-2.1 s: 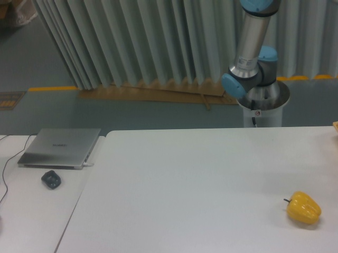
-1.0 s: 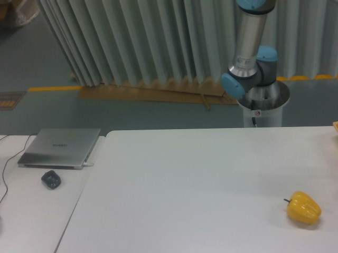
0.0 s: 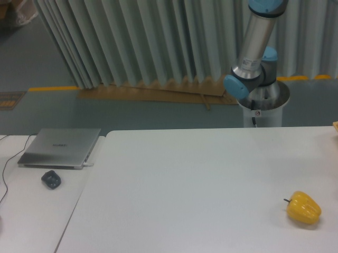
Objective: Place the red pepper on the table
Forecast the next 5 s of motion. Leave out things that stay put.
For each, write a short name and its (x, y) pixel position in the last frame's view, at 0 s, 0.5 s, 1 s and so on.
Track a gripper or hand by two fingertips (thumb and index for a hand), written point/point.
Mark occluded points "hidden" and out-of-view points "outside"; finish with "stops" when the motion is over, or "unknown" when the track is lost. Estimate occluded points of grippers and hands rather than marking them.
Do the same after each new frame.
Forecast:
red bell pepper: hidden hidden hidden hidden hidden hidden hidden hidden hidden (337, 141) (320, 156)
human hand: outside outside outside outside outside outside (0, 202)/(9, 201) (4, 196)/(13, 195) (5, 195)/(14, 193) stops
gripper: outside outside outside outside outside outside outside outside outside outside (324, 162)/(318, 148)

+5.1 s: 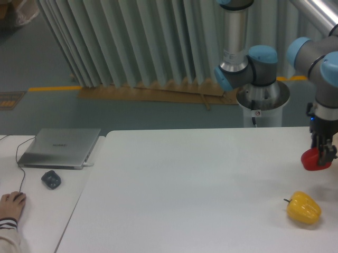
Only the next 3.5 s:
red bell pepper: (316, 159) (310, 170) (314, 172) (314, 178) (315, 183) (315, 186) (321, 194) (321, 196)
gripper: (318, 165)/(312, 151) (313, 177)/(308, 162) (318, 177)/(316, 162) (318, 185)/(316, 170) (318, 191)/(316, 175) (319, 192)/(317, 176) (319, 195)/(316, 170) (321, 194)/(317, 169)

